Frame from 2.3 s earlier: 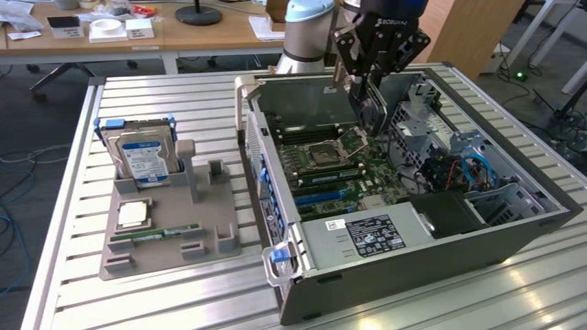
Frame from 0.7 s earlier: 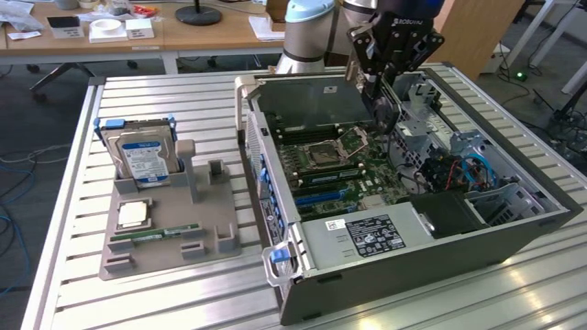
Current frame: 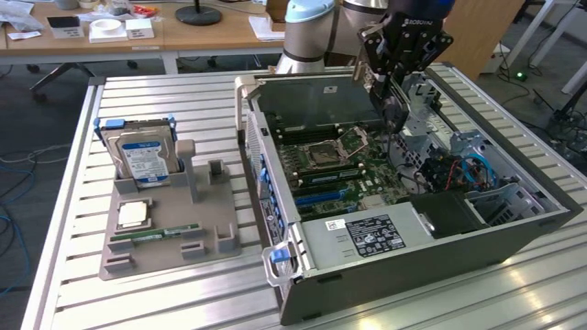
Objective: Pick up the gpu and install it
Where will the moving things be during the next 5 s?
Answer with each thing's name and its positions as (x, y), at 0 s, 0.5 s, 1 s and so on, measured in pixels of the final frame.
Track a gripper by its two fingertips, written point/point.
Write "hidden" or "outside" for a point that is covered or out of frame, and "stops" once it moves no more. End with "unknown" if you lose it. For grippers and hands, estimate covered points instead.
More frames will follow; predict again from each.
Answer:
graphics card: (383, 94) (392, 94) (398, 93) (402, 93) (407, 93) stops
gripper: (388, 93)/(378, 94) (397, 93)/(387, 94) (405, 93)/(395, 93) (408, 93)/(398, 93) (412, 92)/(403, 93) (418, 92)/(408, 93) stops

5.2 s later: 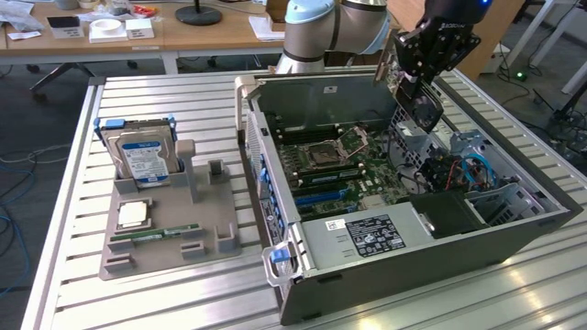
graphics card: (411, 93) (410, 93) (409, 93) (408, 93) (407, 93) (405, 93) (404, 93) (403, 94) stops

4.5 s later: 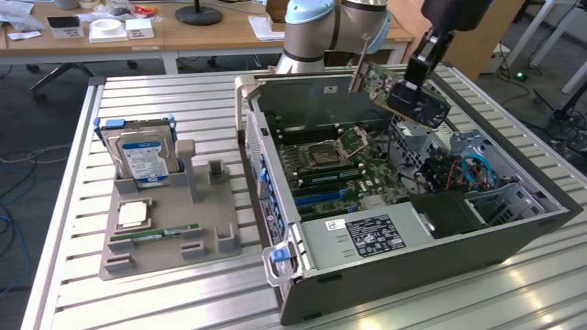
graphics card: (400, 94) (399, 95) (398, 96) (396, 96) (395, 97) (394, 98) (393, 99) (392, 99) stops

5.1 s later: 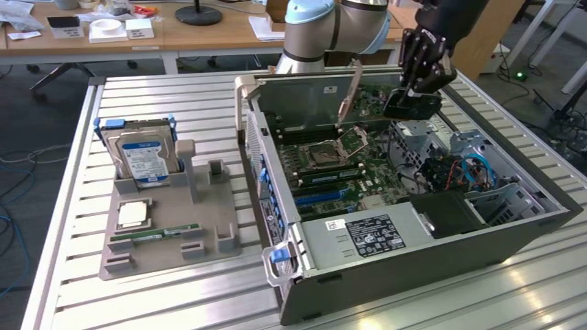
graphics card: (389, 102) (388, 103) (388, 103) (388, 103) (387, 104) (384, 106) (381, 110) (378, 114) (374, 118) (371, 121) (370, 122)
gripper: (400, 99)/(404, 106) (400, 100)/(403, 106) (399, 100)/(403, 106) (399, 100)/(403, 106) (399, 100)/(403, 106) (397, 102)/(402, 108) (394, 104)/(399, 110) (390, 108)/(395, 114) (387, 112)/(391, 118) (383, 115)/(388, 122) (382, 116)/(387, 122)

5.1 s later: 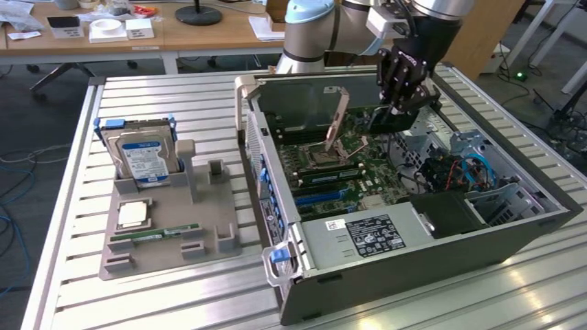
graphics card: (370, 122) (367, 124) (366, 125) (363, 127) (361, 131) (358, 134) (355, 137) (354, 139) (354, 141) stops
gripper: (382, 116)/(387, 122) (380, 117)/(385, 124) (378, 118)/(383, 125) (377, 120)/(382, 126) (375, 123)/(379, 130) (370, 127)/(374, 133) (367, 129)/(371, 136) (364, 132)/(368, 138) (364, 133)/(368, 140) (365, 136)/(369, 142) (364, 138)/(368, 145)

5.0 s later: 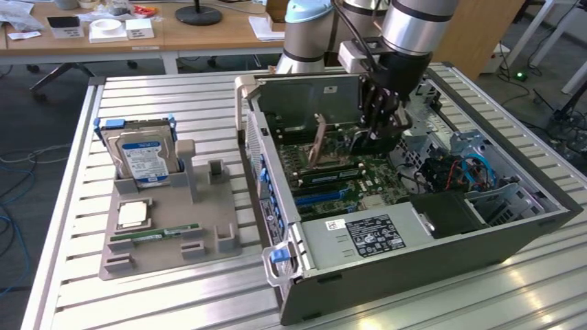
graphics card: (352, 146) (351, 148) (349, 150) (347, 152) (346, 154) (344, 156) (343, 158) (342, 160) (340, 162) stops
gripper: (364, 138)/(368, 145) (362, 141)/(366, 148) (359, 144)/(363, 151) (358, 146)/(361, 152) (357, 147)/(361, 154) (358, 149)/(362, 156) (357, 152)/(361, 159) (355, 154)/(358, 161) (352, 155)/(356, 163) stops

